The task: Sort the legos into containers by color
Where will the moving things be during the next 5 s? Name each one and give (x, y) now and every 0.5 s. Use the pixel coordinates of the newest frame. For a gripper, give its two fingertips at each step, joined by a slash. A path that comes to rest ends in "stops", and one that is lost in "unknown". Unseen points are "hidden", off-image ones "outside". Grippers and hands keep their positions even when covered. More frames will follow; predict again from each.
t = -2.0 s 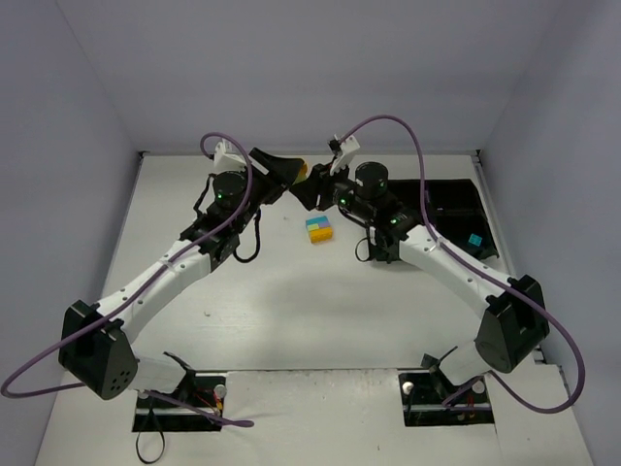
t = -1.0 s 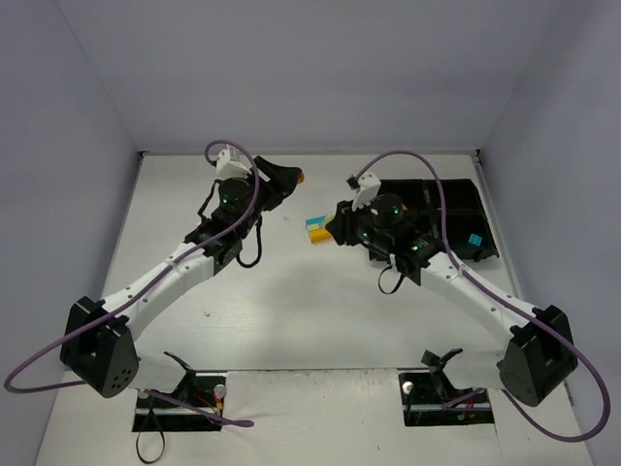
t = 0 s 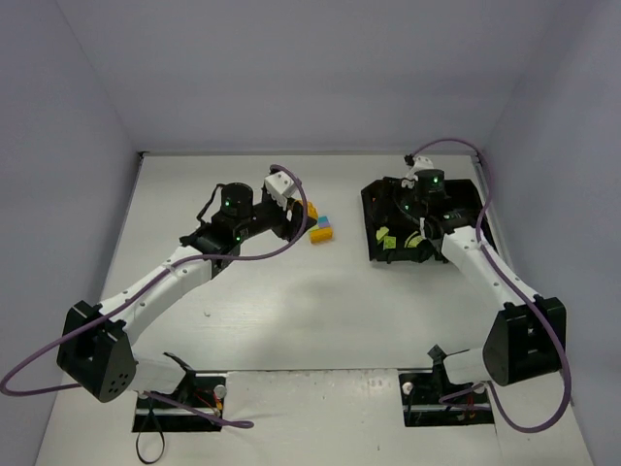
orange rounded lego: (308, 210) (315, 220) (319, 221) (341, 200) hidden (410, 206) hidden hidden hidden hidden hidden
teal long lego: (316, 221) hidden hidden (316, 221) (316, 221) hidden hidden hidden hidden hidden (307, 214)
robot's left gripper: (302, 206)/(315, 219) (312, 209)/(321, 228) (315, 206)/(324, 225) (301, 203)/(320, 226) (287, 217)/(313, 222) (296, 218)/(323, 213) (306, 226)/(331, 221) (310, 232)/(325, 230) (292, 229)/(309, 233) (295, 219)/(309, 232) (300, 210)/(314, 225)
robot's right gripper: (367, 209)/(385, 211) (308, 209)/(326, 204) (310, 214)/(317, 212) (333, 200)/(340, 200) (394, 196)/(401, 198) (388, 183)/(405, 191) (398, 183)/(417, 191) (393, 208)/(412, 215) (368, 204)/(384, 207) (313, 206)/(327, 204) (302, 219)/(313, 217)

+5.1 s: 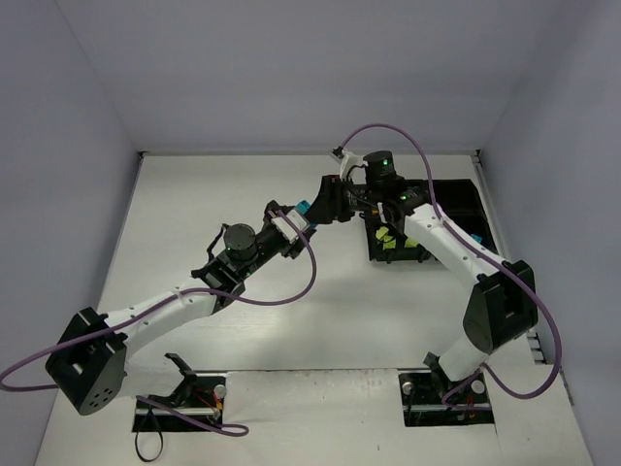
teal long lego: (307, 214) (312, 214) (353, 195) (452, 224) (459, 237) hidden hidden (462, 236) stops
lime green square lego: hidden hidden hidden (293, 231) (295, 236) (303, 234) (306, 223) (308, 217) (308, 217) (307, 226) (306, 249)
purple square lego: hidden hidden hidden (301, 241) (303, 246) (310, 245) (314, 233) (316, 230) (315, 229) hidden (316, 239)
orange rectangular lego: hidden hidden hidden hidden (291, 248) (299, 246) (303, 235) hidden hidden (323, 286) (341, 312)
robot's left gripper: (301, 211)/(314, 226) (301, 215)/(315, 230) (294, 236)/(307, 250) (292, 230)/(305, 244) (295, 234)/(307, 249) (303, 231)/(314, 247) (307, 218)/(318, 235) (309, 215)/(320, 232) (309, 216)/(320, 233) (308, 217)/(320, 235) (299, 230)/(312, 246)
robot's right gripper: (302, 220)/(310, 218) (305, 222)/(310, 221) (345, 196)/(350, 196) (448, 219)/(455, 225) (448, 221)/(466, 236) (358, 193)/(375, 197) (319, 214)/(333, 214) (307, 227)/(319, 225) (308, 231)/(314, 231) (308, 233)/(313, 232) (309, 238)/(314, 236)

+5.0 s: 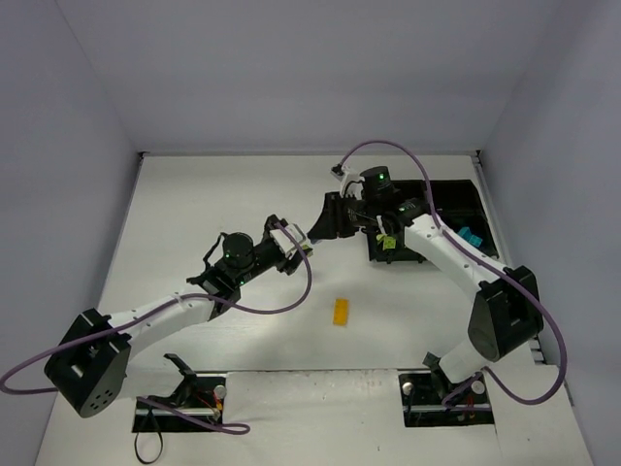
lime green square lego: (306, 249) (318, 291) (322, 301) (322, 301) (322, 301) (322, 301) (320, 304) hidden hidden hidden (397, 236)
purple square lego: (315, 239) (327, 244) hidden (445, 199) stops
robot's left gripper: (300, 229)/(312, 246) (291, 233)/(309, 248) (267, 229)/(291, 238) (256, 241)/(281, 244) (259, 228)/(285, 228) (251, 231)/(277, 229) (245, 236)/(271, 233) (244, 237)/(271, 235) (243, 240)/(269, 237) (244, 238)/(270, 236) (248, 234)/(274, 232)
robot's right gripper: (309, 236)/(314, 235) (348, 223)/(354, 223) (438, 182)/(445, 185) (431, 181)/(451, 188) (343, 205)/(367, 200) (304, 290)/(327, 279) (313, 300)/(316, 299) (363, 238)/(370, 238) (394, 220)/(418, 227) (350, 243)/(373, 244) (325, 301)/(347, 300)

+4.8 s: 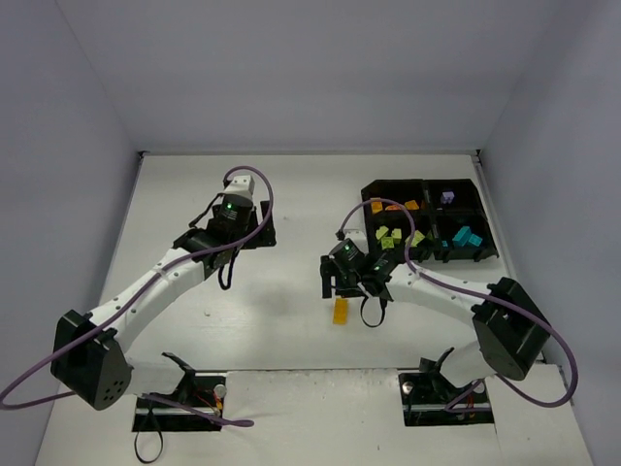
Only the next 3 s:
orange rectangular lego: (341, 312) (340, 308) (351, 235) (373, 218) (392, 203) stops
robot's left gripper: (248, 234)/(274, 232) (250, 237)/(276, 235) (251, 237)/(277, 235) (241, 237)/(268, 234) (229, 240)/(256, 238) (204, 230)/(234, 228) (176, 233)/(209, 229)
robot's right gripper: (324, 293)/(348, 292) (334, 311)/(341, 311) (345, 231)/(353, 232) (393, 183)/(400, 188) (391, 177)/(416, 187) (435, 191)/(475, 198) (440, 222)/(480, 226)

